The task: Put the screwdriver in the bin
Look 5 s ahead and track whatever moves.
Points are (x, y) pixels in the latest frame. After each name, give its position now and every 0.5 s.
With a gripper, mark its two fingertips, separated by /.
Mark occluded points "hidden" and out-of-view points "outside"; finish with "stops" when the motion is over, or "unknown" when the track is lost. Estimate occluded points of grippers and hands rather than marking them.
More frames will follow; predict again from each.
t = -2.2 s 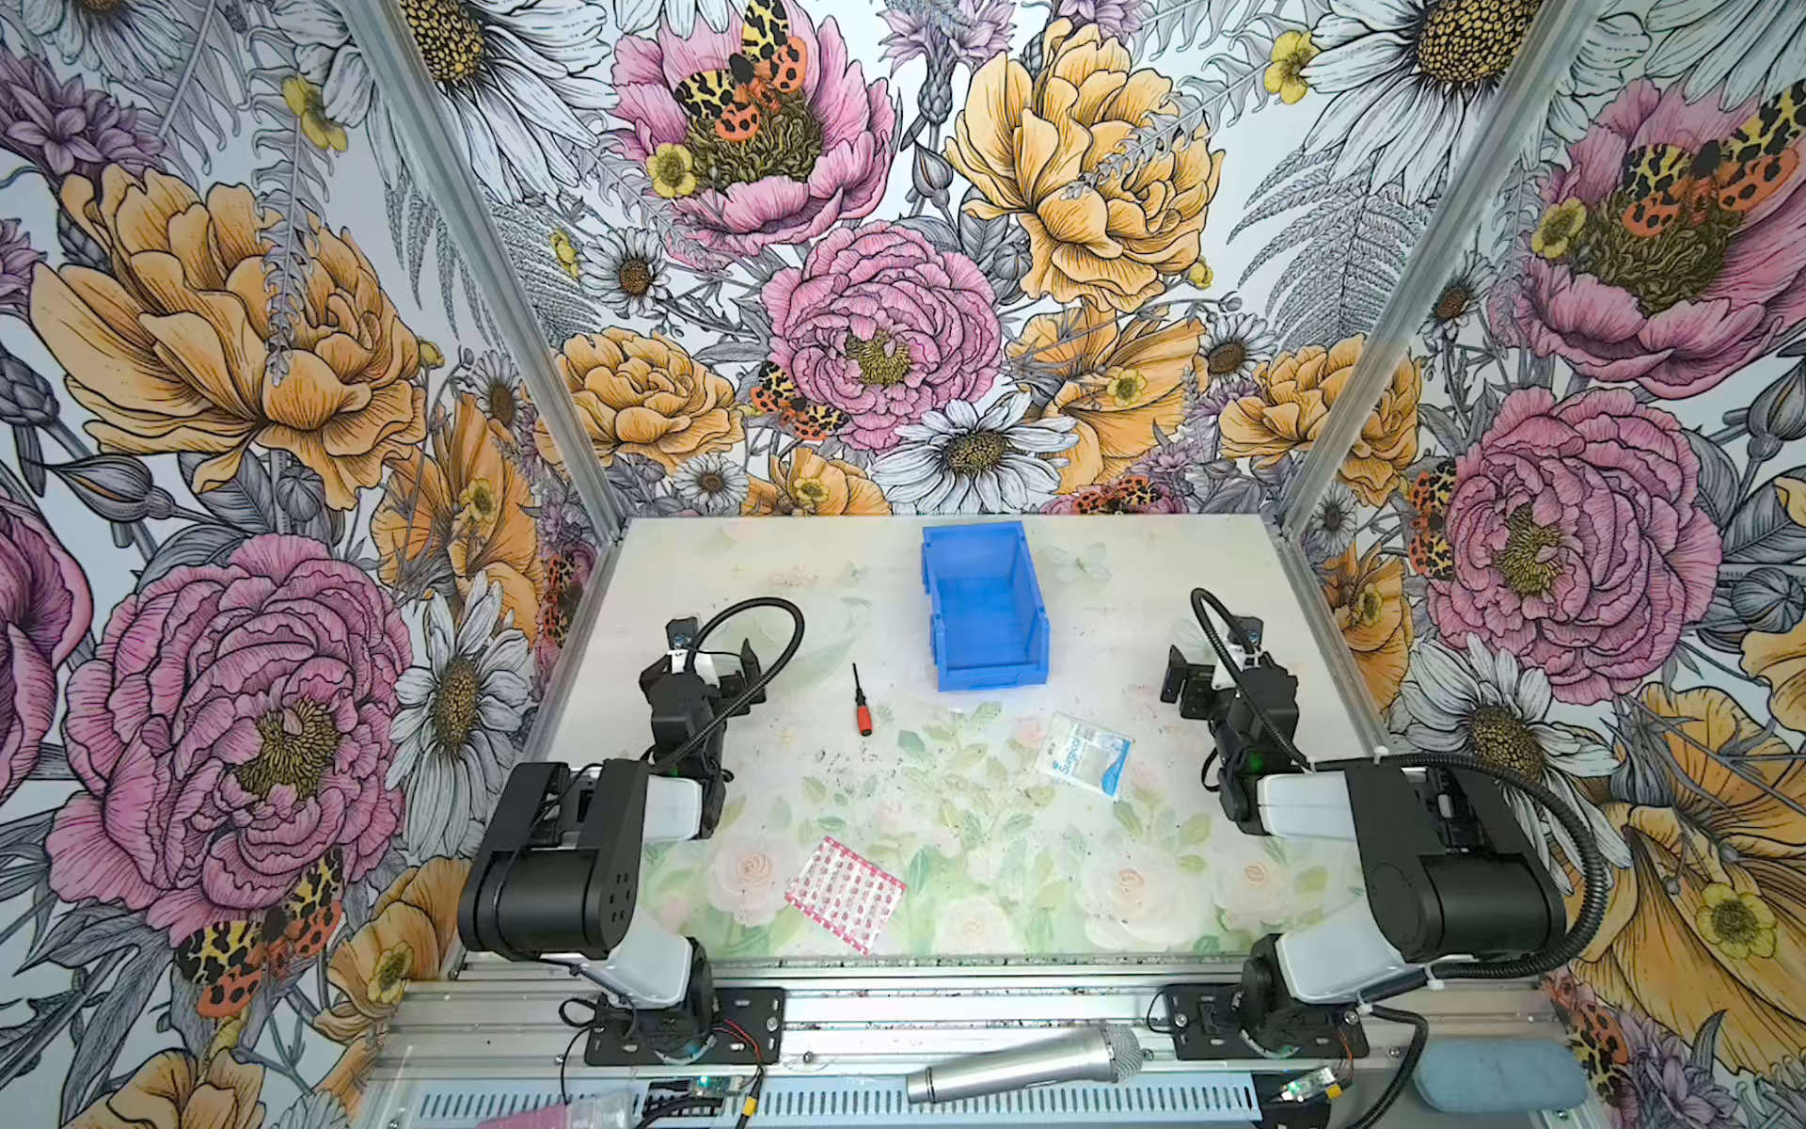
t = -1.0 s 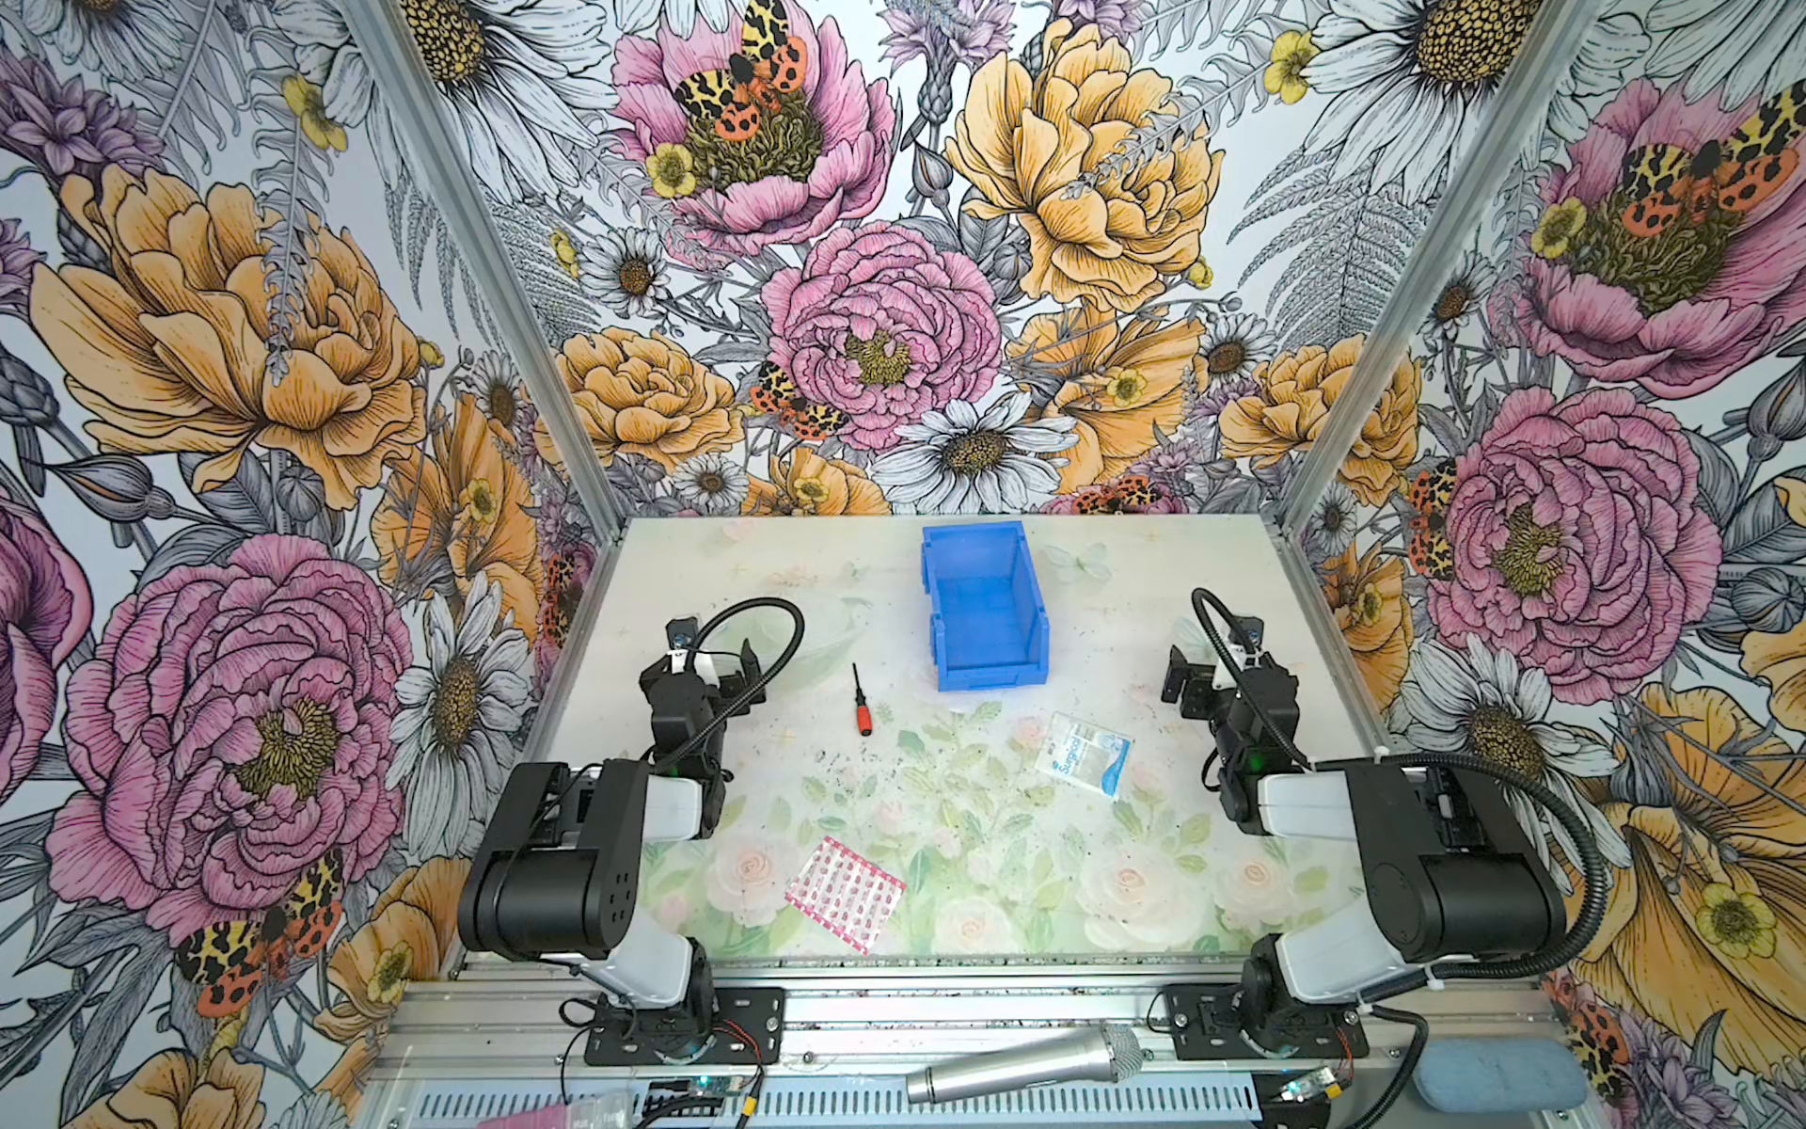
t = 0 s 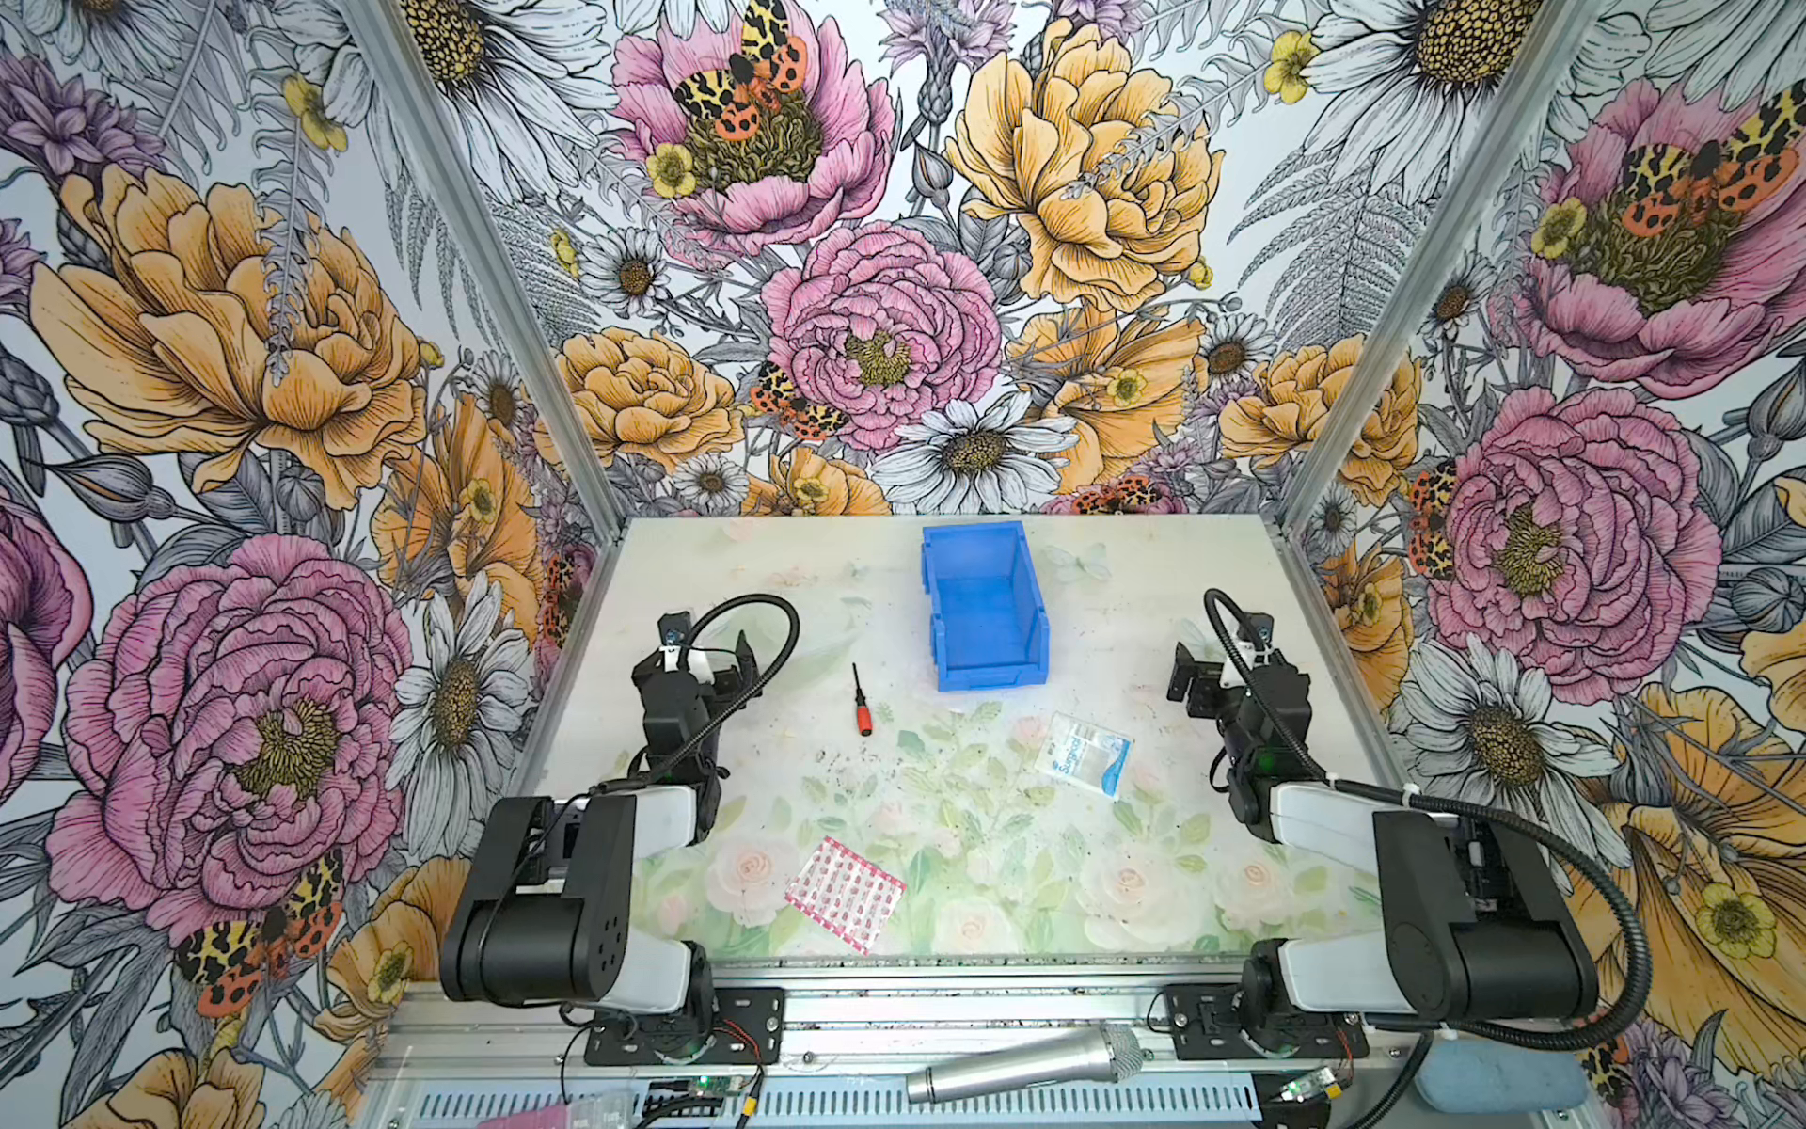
red-handled screwdriver: (861, 706) (861, 706) (861, 706) (861, 706) (861, 706) (861, 706) (861, 706) (861, 706) (864, 693) (885, 640) (923, 621)
left gripper: (703, 655)/(748, 649) (729, 658)/(774, 655) (762, 664)/(808, 665) (817, 679)/(862, 681) (847, 679)/(893, 678) (847, 700)/(897, 696) (846, 710)/(890, 705) (850, 711)/(882, 708) (855, 699)/(880, 696) (874, 646)/(899, 642) (912, 627)/(937, 623)
right gripper: (1171, 692)/(1179, 649) (1177, 688)/(1189, 646) (1172, 689)/(1184, 646) (1127, 702)/(1128, 657) (1101, 715)/(1095, 670) (1079, 723)/(1063, 679) stops

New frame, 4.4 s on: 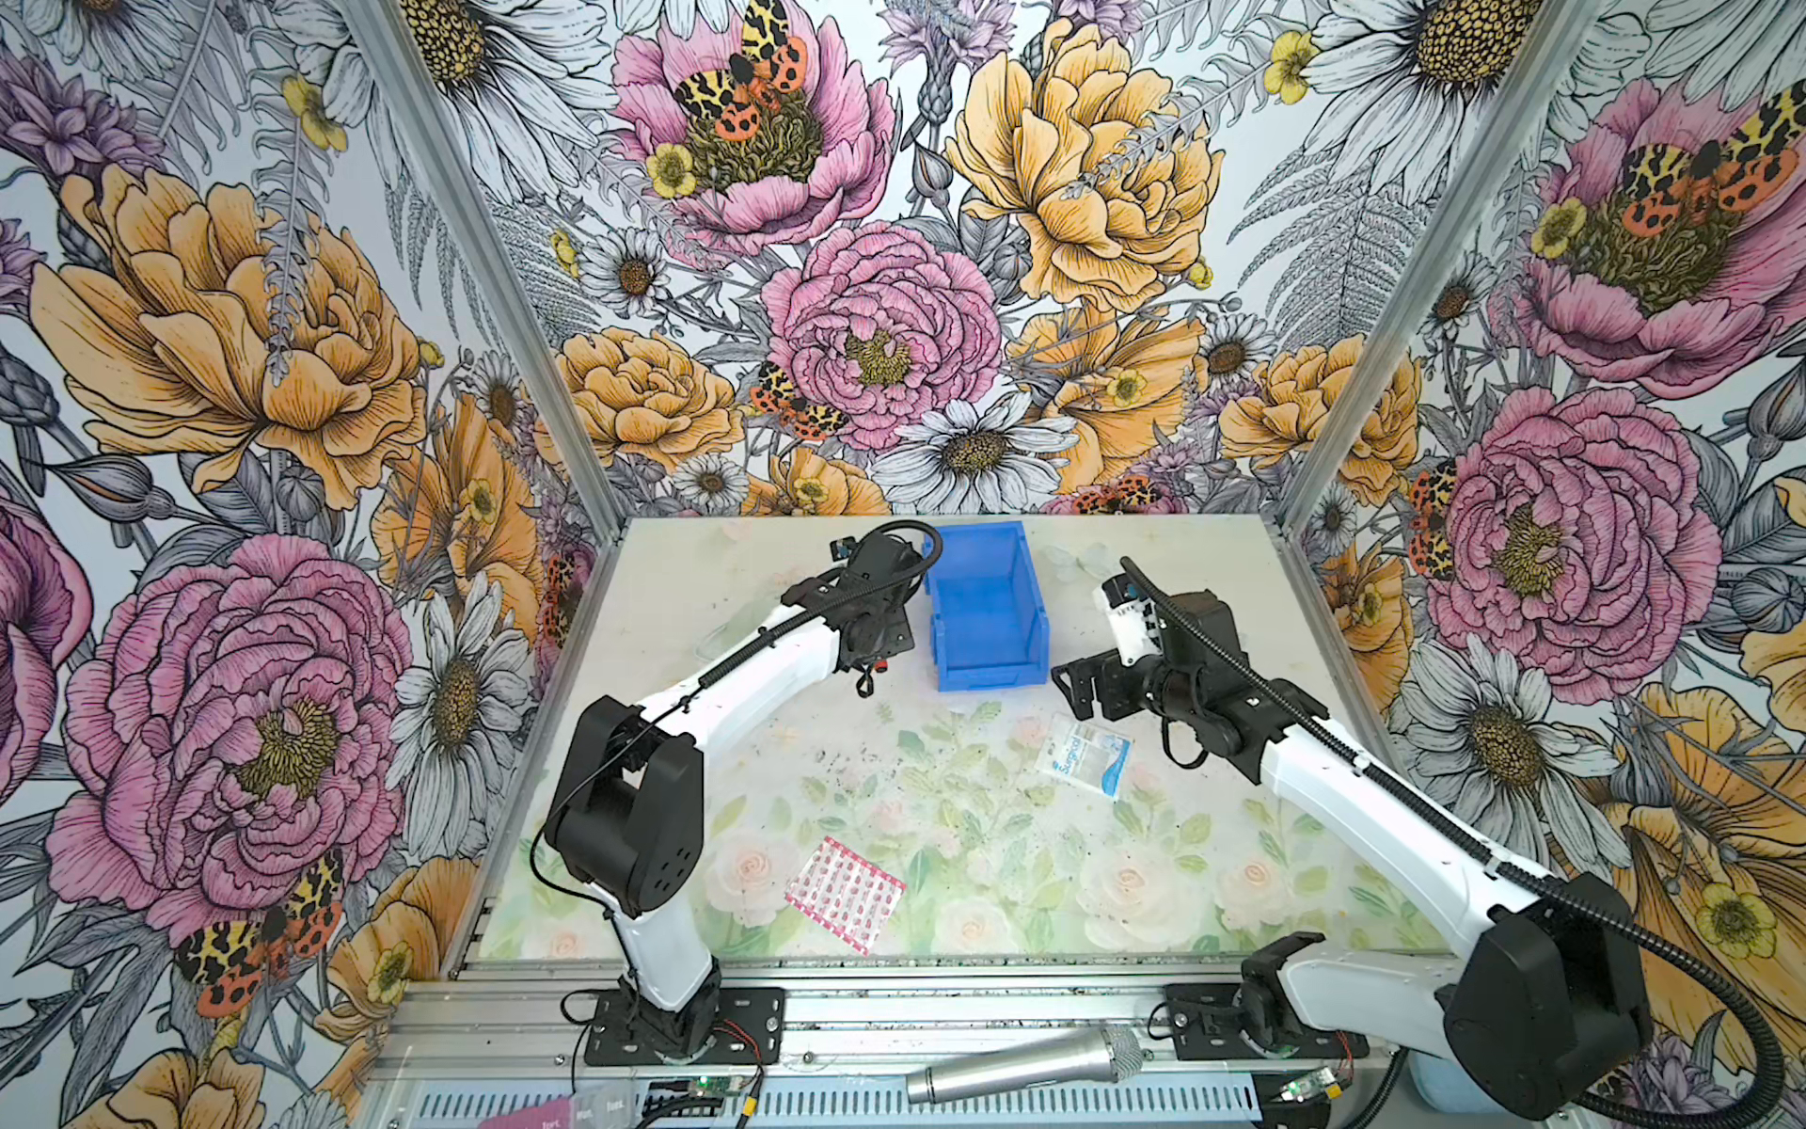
red-handled screwdriver: (878, 644) (916, 625) (954, 607) (978, 600) (982, 612) (987, 624) stops
left gripper: (866, 649)/(892, 646) (904, 631)/(930, 627) (942, 612)/(968, 607) (967, 606)/(992, 600) (971, 618)/(997, 612) (975, 630)/(1001, 624) (975, 627)/(1010, 620) (974, 607)/(1019, 602) (893, 627)/(940, 625) (758, 680)/(804, 680) (713, 702)/(758, 702)
right gripper: (1078, 717)/(1055, 675) (1082, 715)/(1061, 671) (1087, 713)/(1066, 668) (1091, 710)/(1073, 665) (1097, 708)/(1082, 662) (1102, 706)/(1090, 658) (1107, 704)/(1097, 654) (1116, 701)/(1109, 650) (1139, 719)/(1138, 670) (1171, 751)/(1177, 705) (1180, 766)/(1186, 721)

